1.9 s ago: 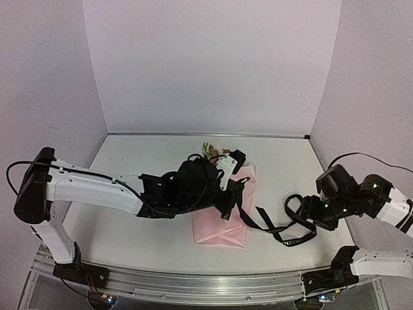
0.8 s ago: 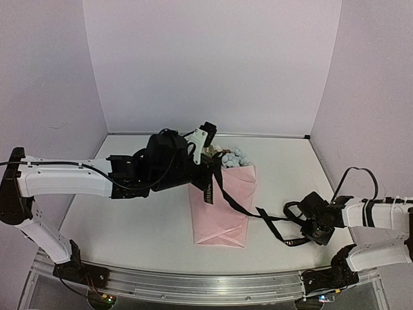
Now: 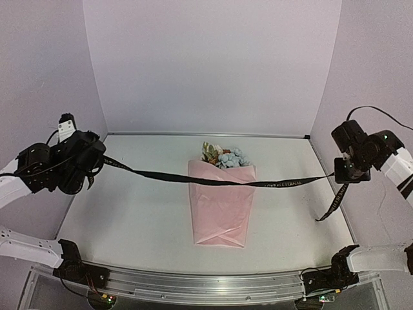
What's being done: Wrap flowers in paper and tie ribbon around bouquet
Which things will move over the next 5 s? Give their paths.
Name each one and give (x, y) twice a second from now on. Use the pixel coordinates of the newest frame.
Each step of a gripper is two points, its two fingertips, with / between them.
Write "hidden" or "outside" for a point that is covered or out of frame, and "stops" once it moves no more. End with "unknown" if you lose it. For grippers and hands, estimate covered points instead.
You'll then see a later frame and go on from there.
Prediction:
black printed ribbon: (226, 183) (223, 195) (211, 217) (204, 223) (199, 227) stops
pink paper-wrapped bouquet: (221, 196) (221, 196) (221, 196) (221, 196) (221, 196) (221, 196) (221, 196) (221, 195) (221, 193) (221, 188) (222, 181)
left gripper: (101, 160)/(103, 158) (116, 189)/(117, 187) (82, 205)/(84, 204) (73, 203)/(80, 196) (78, 201)/(89, 189) (118, 201)/(129, 192) (159, 201)/(169, 195) (186, 200)/(195, 197) (194, 199)/(199, 197) (201, 195)/(204, 193) (201, 186)/(204, 184)
right gripper: (335, 174)/(337, 176) (322, 190)/(324, 192) (318, 210)/(321, 211) (307, 214)/(318, 216) (292, 216)/(310, 219) (272, 212)/(289, 216) (253, 207)/(267, 212) (241, 205)/(253, 210) (241, 205)/(247, 208) (241, 202)/(244, 203) (240, 191)/(243, 193)

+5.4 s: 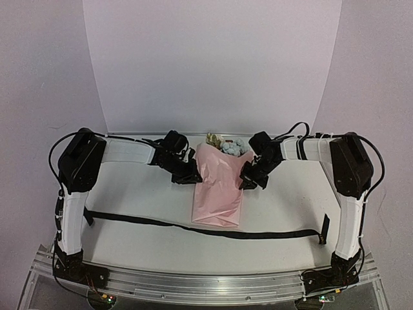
black printed ribbon: (200, 230) (200, 230) (200, 232) (200, 233) (200, 234) (199, 237) stops
pink paper-wrapped bouquet: (221, 179) (220, 180) (216, 183) (215, 186) (213, 189) (213, 199) (214, 209) stops
left gripper: (200, 182)/(203, 181) (199, 183)/(202, 181) (197, 185)/(199, 184) (195, 187)/(197, 186) (192, 188)/(195, 186) (183, 198)/(188, 196) (174, 209)/(181, 205) (128, 213)/(142, 200) (102, 223)/(117, 206) (101, 221)/(111, 211) (106, 213)/(108, 212)
right gripper: (239, 188)/(242, 189) (239, 190)/(241, 191) (236, 193)/(239, 194) (235, 196)/(238, 197) (234, 199)/(238, 201) (234, 210)/(241, 213) (233, 220)/(244, 225) (270, 222)/(290, 229) (293, 234)/(312, 243) (298, 235)/(316, 244) (303, 235)/(314, 242)

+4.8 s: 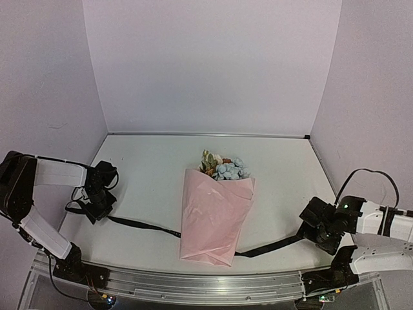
black printed ribbon: (199, 239) (197, 237) (197, 237) (197, 237) (203, 233) (206, 226) (207, 219) (209, 212) (214, 211) (224, 211) (236, 212)
left gripper: (105, 217)/(107, 216) (106, 206)/(108, 204) (108, 205)/(110, 203) (108, 203)/(110, 202) (116, 196)/(118, 195) (118, 194)/(120, 192) (120, 190)/(122, 189) (123, 187)/(125, 186) (131, 182)/(133, 181) (170, 189)/(172, 187) (215, 199)/(218, 196)
right gripper: (301, 235)/(315, 244) (308, 235)/(312, 238) (305, 235)/(308, 238) (305, 240)/(308, 242) (313, 223)/(315, 225) (316, 209)/(318, 211) (319, 200)/(320, 201) (320, 190)/(322, 191) (320, 186)/(322, 187) (315, 187)/(317, 189) (308, 189)/(310, 190)

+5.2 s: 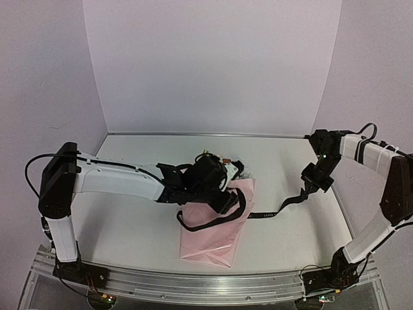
left gripper: (234, 203)/(236, 200) (202, 189)/(208, 182) (199, 195)/(204, 188) (200, 193)/(204, 185) (200, 196)/(204, 189) (201, 196)/(203, 192) (245, 197)/(248, 195) (285, 218)/(288, 216) (287, 227)/(292, 222) (271, 214)/(281, 209) (196, 225)/(205, 221)
right gripper: (306, 190)/(308, 191) (304, 189)/(306, 190) (304, 189)/(306, 190) (303, 189)/(305, 190) (303, 188)/(305, 189) (303, 188)/(305, 189) (299, 181)/(301, 182) (293, 167)/(295, 168) (290, 160)/(292, 162) (283, 161)/(285, 162) (246, 161)/(248, 162)

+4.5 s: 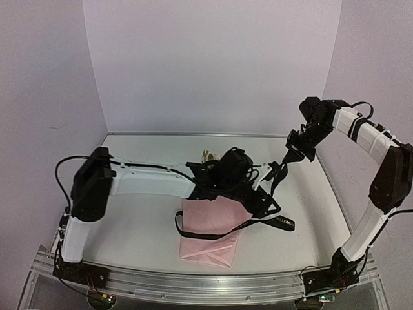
black printed ribbon: (244, 218) (239, 217) (239, 217) (239, 217) (239, 216) (239, 213) (235, 216) (231, 219) (232, 214) stops
left gripper: (271, 214)/(281, 209) (196, 225)/(205, 221) (188, 239)/(197, 233) (188, 242)/(196, 237) (190, 233)/(192, 231) (192, 217)/(195, 215) (192, 210)/(199, 206) (193, 203)/(202, 197) (191, 205)/(201, 200) (195, 210)/(203, 205) (203, 210)/(209, 205)
right gripper: (283, 161)/(285, 162) (246, 161)/(248, 162) (238, 162)/(240, 163) (237, 162)/(239, 163) (234, 166)/(236, 167) (226, 174)/(228, 176) (222, 193)/(225, 195) (219, 212)/(222, 214) (224, 205)/(227, 206) (220, 201)/(223, 203) (218, 202)/(223, 205)

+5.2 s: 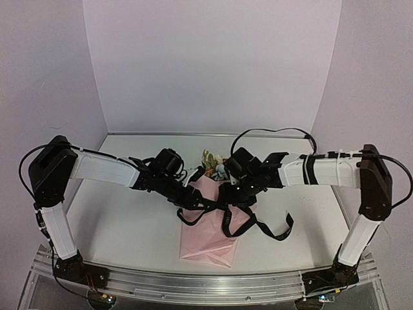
black printed ribbon: (230, 216) (230, 216) (230, 216) (230, 217) (228, 217) (226, 218) (225, 218) (223, 218) (220, 213) (216, 208) (215, 206)
left gripper: (206, 209)/(211, 203) (190, 192)/(199, 187) (187, 198)/(194, 192) (190, 201)/(193, 200) (186, 196)/(189, 195) (182, 192)/(184, 190) (180, 192)/(182, 191) (177, 193)/(179, 191) (155, 192)/(157, 190) (131, 191)/(133, 190) (119, 191)/(121, 189)
right gripper: (218, 202)/(225, 206) (230, 204)/(241, 208) (256, 206)/(265, 212) (261, 209)/(270, 216) (266, 218)/(275, 225) (272, 227)/(280, 234) (279, 229)/(285, 233) (285, 230)/(289, 233) (297, 219)/(300, 221) (309, 207)/(311, 208) (316, 203)/(318, 205)

